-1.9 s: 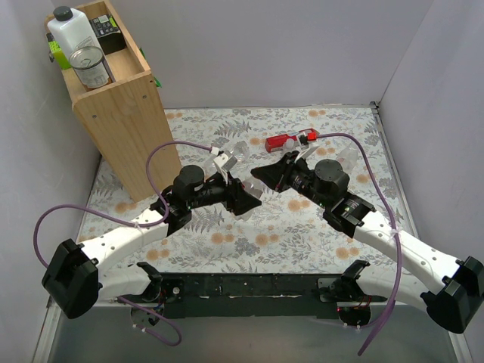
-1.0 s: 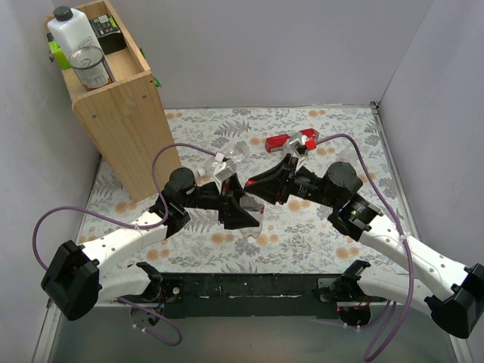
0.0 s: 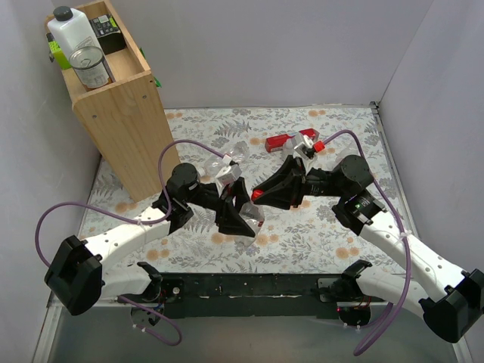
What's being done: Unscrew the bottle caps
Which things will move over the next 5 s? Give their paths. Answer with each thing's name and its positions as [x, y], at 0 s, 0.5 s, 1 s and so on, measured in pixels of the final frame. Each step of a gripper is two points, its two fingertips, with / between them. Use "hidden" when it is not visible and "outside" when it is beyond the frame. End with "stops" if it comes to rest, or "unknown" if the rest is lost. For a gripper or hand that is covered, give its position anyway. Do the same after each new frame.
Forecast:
clear bottle with red label: [249, 222] [254, 207] [253, 203] [253, 207] [253, 212] [252, 222] [255, 214] [255, 203] [253, 202] [253, 202] [255, 210]
red bottle cap: [257, 195] [261, 183] [259, 180] [257, 182] [255, 184] [256, 196] [259, 188] [258, 178] [256, 177] [256, 176] [257, 182]
robot's left gripper: [262, 221]/[256, 234] [259, 200]/[266, 212] [254, 197]/[264, 209] [254, 198]/[263, 209] [259, 202]/[264, 214] [263, 222]/[258, 236] [265, 219]/[262, 232] [257, 199]/[265, 210] [255, 198]/[263, 209] [255, 198]/[263, 209] [263, 206]/[266, 219]
robot's right gripper: [254, 196]/[253, 189] [261, 169]/[273, 160] [254, 174]/[266, 169] [254, 175]/[259, 173] [252, 177]/[256, 174] [252, 196]/[252, 189] [254, 196]/[256, 184] [261, 171]/[275, 163] [251, 176]/[262, 171] [252, 176]/[257, 173] [252, 184]/[256, 178]

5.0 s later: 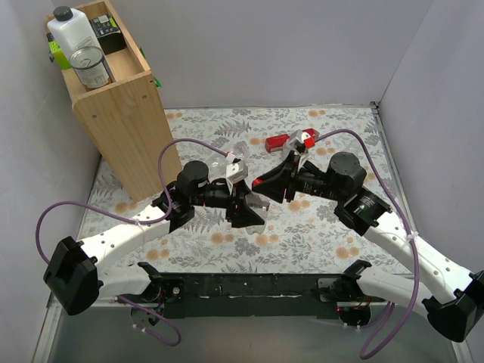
clear bottle with red label: [256, 211] [254, 225] [255, 211] [252, 201] [251, 200] [253, 204] [255, 208] [257, 216] [257, 221] [257, 212] [255, 206]
red bottle cap: [257, 183] [258, 200] [258, 186] [254, 177] [253, 176] [255, 179] [255, 182] [255, 189] [257, 194] [257, 187] [256, 181]
robot's left gripper: [264, 208]/[265, 222] [265, 224]/[260, 238] [260, 206]/[264, 219] [253, 197]/[261, 208] [251, 197]/[261, 208] [254, 201]/[263, 212] [255, 202]/[264, 213] [263, 210]/[265, 223] [266, 225]/[262, 238] [262, 208]/[266, 221] [256, 203]/[264, 214]
robot's right gripper: [252, 186]/[255, 180] [255, 203]/[254, 195] [262, 185]/[271, 170] [257, 177]/[264, 172] [251, 181]/[258, 176] [250, 180]/[257, 176] [251, 179]/[256, 176] [250, 187]/[254, 181] [252, 201]/[252, 193] [255, 191]/[263, 174] [259, 177]/[266, 172]

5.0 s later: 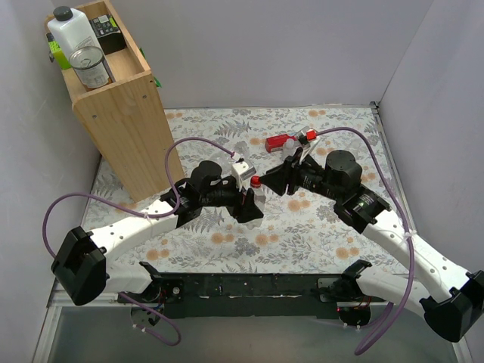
clear bottle with red label: [255, 206] [254, 203] [253, 203] [253, 204] [253, 205] [256, 208] [259, 217] [251, 200] [247, 189] stops
red bottle cap: [256, 181] [254, 179] hidden hidden hidden [256, 183] [270, 177] hidden hidden hidden hidden
robot's left gripper: [256, 203]/[263, 214] [253, 201]/[262, 212] [252, 199]/[261, 210] [250, 201]/[260, 211] [252, 204]/[262, 215] [256, 206]/[264, 217] [267, 217]/[268, 230] [255, 198]/[263, 208] [245, 186]/[256, 196] stops
robot's right gripper: [259, 177]/[265, 172] [253, 180]/[259, 176] [251, 182]/[257, 178] [250, 182]/[257, 178] [248, 182]/[255, 178] [251, 181]/[257, 178] [268, 179]/[270, 173] [288, 163]/[295, 159] [292, 193]/[299, 192] [290, 198]/[297, 197] [286, 183]/[293, 183]

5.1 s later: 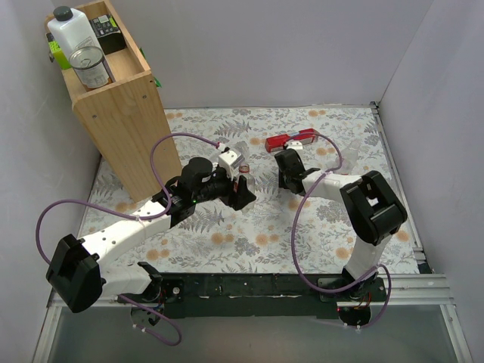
clear bottle with red label: [247, 189] [247, 189] [247, 191] [249, 194] [251, 198] [253, 202] [255, 204] [256, 205] [257, 206] [269, 201] [298, 194]
robot's left gripper: [245, 186]/[255, 196] [245, 187]/[256, 197] [245, 189]/[256, 198] [245, 189]/[256, 199] [250, 198]/[260, 208] [251, 202]/[260, 213] [253, 202]/[263, 213] [257, 201]/[265, 213] [256, 203]/[264, 214] [250, 192]/[266, 210] [234, 179]/[254, 192]
robot's right gripper: [285, 180]/[292, 180] [287, 172]/[295, 172] [286, 169]/[299, 169] [286, 158]/[302, 156] [265, 158]/[277, 150] [248, 179]/[257, 171] [261, 174]/[273, 166] [254, 185]/[264, 179] [249, 188]/[254, 184] [264, 183]/[272, 180] [293, 179]/[302, 177]

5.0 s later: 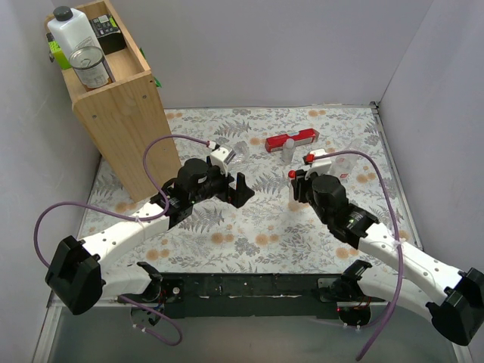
clear bottle with white and blue cap: [228, 159] [228, 159] [228, 159] [228, 159] [228, 159] [228, 159] [228, 159] [225, 159] [225, 157] [229, 154] [235, 152]
robot's left gripper: [234, 179]/[254, 192] [233, 180]/[254, 192] [233, 180]/[253, 192] [233, 180]/[254, 192] [233, 182]/[253, 194] [235, 167]/[255, 181] [221, 152]/[239, 167] [217, 149]/[235, 163] [216, 155]/[232, 162] [225, 146]/[242, 147] [235, 144]/[247, 143]
robot's right gripper: [293, 180]/[302, 177] [294, 176]/[303, 174] [295, 175]/[304, 174] [294, 174]/[304, 173] [286, 173]/[308, 170] [281, 159]/[304, 153] [274, 171]/[293, 162] [271, 177]/[289, 167] [271, 180]/[287, 171] [263, 190]/[276, 181] [251, 198]/[262, 190]

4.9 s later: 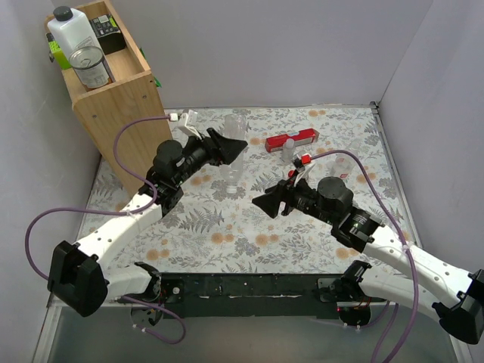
clear bottle with white and blue cap: [234, 151] [246, 157] [250, 160] [259, 173] [261, 208] [270, 245] [272, 260] [270, 247] [264, 220] [258, 204] [252, 198]
robot's left gripper: [232, 141]/[245, 141] [246, 148]/[258, 148] [249, 151]/[261, 153] [231, 156]/[252, 167] [232, 178]/[248, 204] [251, 222]/[255, 254] [263, 241]/[264, 272] [266, 256]/[266, 270] [259, 226]/[265, 239] [247, 205]/[256, 215] [243, 201]/[253, 210]
robot's right gripper: [253, 199]/[264, 190] [242, 201]/[252, 193] [244, 198]/[247, 196] [261, 205]/[267, 201] [278, 247]/[283, 243] [290, 271]/[294, 267] [295, 280]/[298, 276] [294, 278]/[297, 273] [280, 238]/[291, 228] [276, 188]/[290, 183] [262, 175]/[271, 173]

